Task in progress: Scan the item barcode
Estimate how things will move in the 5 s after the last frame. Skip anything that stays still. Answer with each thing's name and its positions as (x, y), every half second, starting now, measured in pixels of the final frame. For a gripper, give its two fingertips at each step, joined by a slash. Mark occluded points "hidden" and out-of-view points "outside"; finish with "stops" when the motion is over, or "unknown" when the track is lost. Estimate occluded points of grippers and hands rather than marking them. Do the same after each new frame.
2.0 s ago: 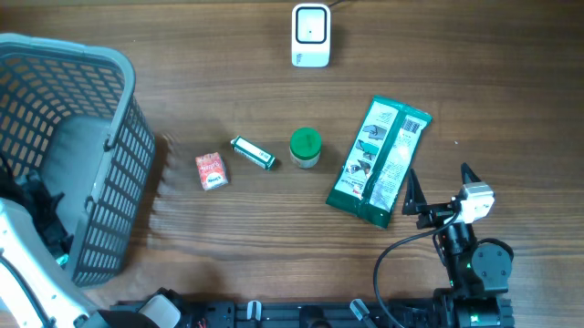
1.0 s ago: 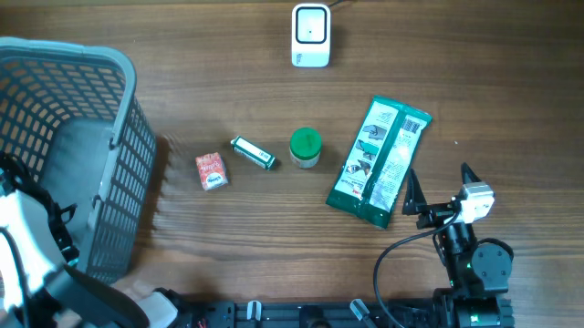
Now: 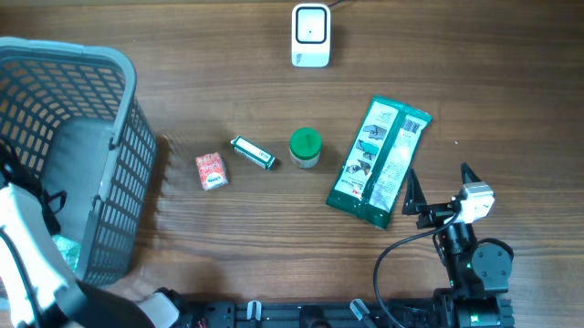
small light teal packet: (60, 251) hidden hidden hidden hidden hidden (51, 82) (200, 146) (255, 181) (253, 177) (254, 170)
robot's left gripper: (34, 234)/(34, 234) outside (45, 238)/(5, 198) (66, 273)/(28, 245) (67, 267)/(52, 254) (48, 220)/(46, 216) outside (233, 135)/(237, 133) (258, 185)/(281, 186) (249, 154)/(293, 158) (246, 113)/(289, 131)

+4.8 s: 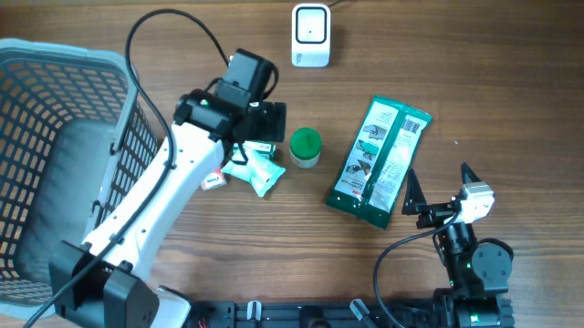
small jar with green lid: (305, 148) (305, 148) (305, 148) (305, 148) (307, 148) (314, 144) (322, 138) (327, 136) (325, 138) stops
robot's left gripper: (227, 116)/(275, 121) (174, 61)/(236, 74) (45, 149)/(132, 151) (46, 155)/(131, 150) (49, 159)/(133, 155) (52, 162)/(134, 159) (52, 164)/(135, 160) (53, 164)/(135, 160) (53, 165)/(135, 161) (42, 168)/(125, 160) (43, 169)/(124, 159)
robot's right gripper: (412, 170)/(460, 164) (412, 170)/(460, 164) (392, 178)/(425, 166) (320, 105)/(343, 117) (288, 130)/(330, 129) (299, 148)/(325, 149) (317, 109)/(334, 147) (308, 119)/(350, 104) (314, 150)/(335, 136) (310, 129)/(344, 151) (313, 130)/(350, 113)

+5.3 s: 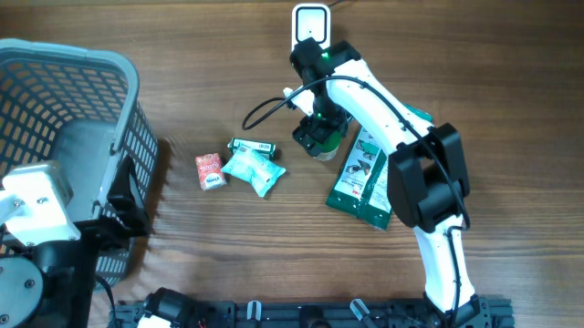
small jar with green lid: (325, 141) (324, 141) hidden hidden hidden hidden (582, 144) hidden hidden hidden (582, 144)
large green and white pouch: (379, 161) (379, 161) (379, 161) (379, 161) (379, 161) (379, 161) (379, 161) (379, 161) (374, 161) (367, 159) (334, 138)
robot's right gripper: (311, 153)/(339, 125) (317, 156)/(334, 139) (303, 125)/(327, 112) (292, 27)/(321, 23) (287, 3)/(315, 1) (463, 16)/(493, 24) (582, 121)/outside (541, 47)/(568, 90) (348, 144)/(389, 158) (354, 159)/(359, 160) (333, 118)/(335, 118)

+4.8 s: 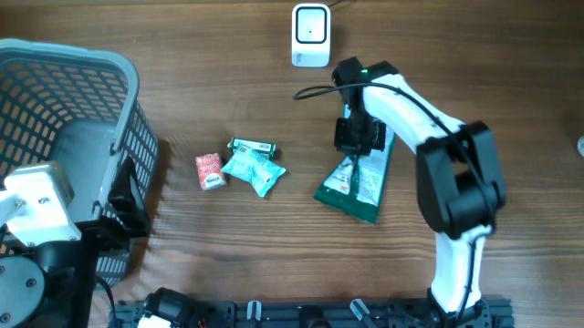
small light teal packet: (254, 170) (253, 170) (253, 170) (251, 171) (249, 171) (249, 171) (249, 171) (249, 171) hidden (259, 161) (260, 159)
large green and white pouch: (362, 159) (292, 107) (296, 67) (290, 94) (289, 142) (313, 161) (292, 179) (290, 175) (301, 168) (341, 149) (319, 187)
robot's right gripper: (353, 156)/(355, 156) (280, 107)/(281, 107) (297, 70)/(296, 69) (279, 79)/(279, 79) (307, 126)/(309, 126) (299, 168)/(300, 166) (268, 195)/(288, 166) (279, 196)/(306, 163) (279, 187)/(303, 155) (299, 185)/(299, 185) (298, 182)/(338, 171)

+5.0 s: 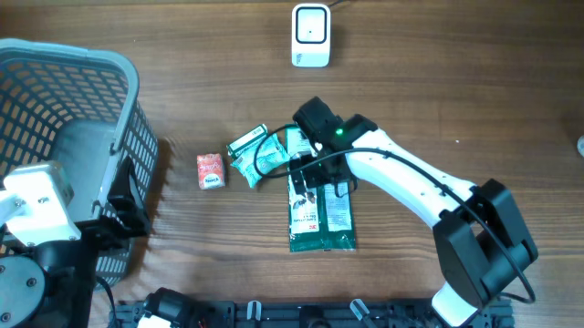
large green and white pouch: (319, 187) (318, 184) (344, 145) (409, 35) (301, 75) (287, 111) (272, 148) (257, 184) (255, 193) stops
robot's right gripper: (298, 182)/(338, 171) (323, 183)/(337, 184) (352, 142)/(353, 142) (402, 24)/(403, 24) (304, 73)/(304, 73) (363, 57)/(364, 57) (263, 126)/(263, 125) (259, 178)/(274, 166) (265, 179)/(298, 162) (279, 181)/(301, 174) (255, 196)/(277, 193)

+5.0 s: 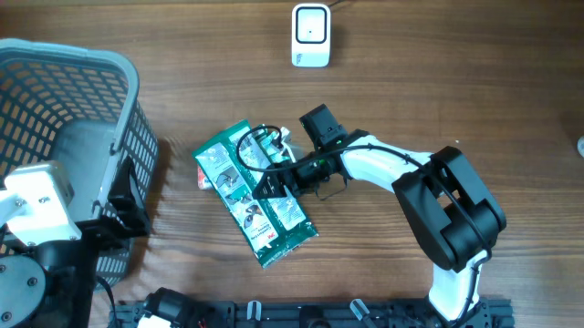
large green and white pouch: (255, 193) (249, 188) (291, 156) (353, 85) (344, 26) (359, 30) (431, 60) (539, 105) (549, 120) stops
robot's right gripper: (255, 196)/(277, 193) (249, 198)/(254, 199) (287, 177)/(288, 177) (360, 46)/(361, 46) (343, 18)/(344, 18) (357, 28)/(357, 27) (446, 3)/(447, 3) (570, 110)/(571, 111) (488, 26)/(525, 50) (319, 152)/(342, 156) (322, 146)/(322, 146)

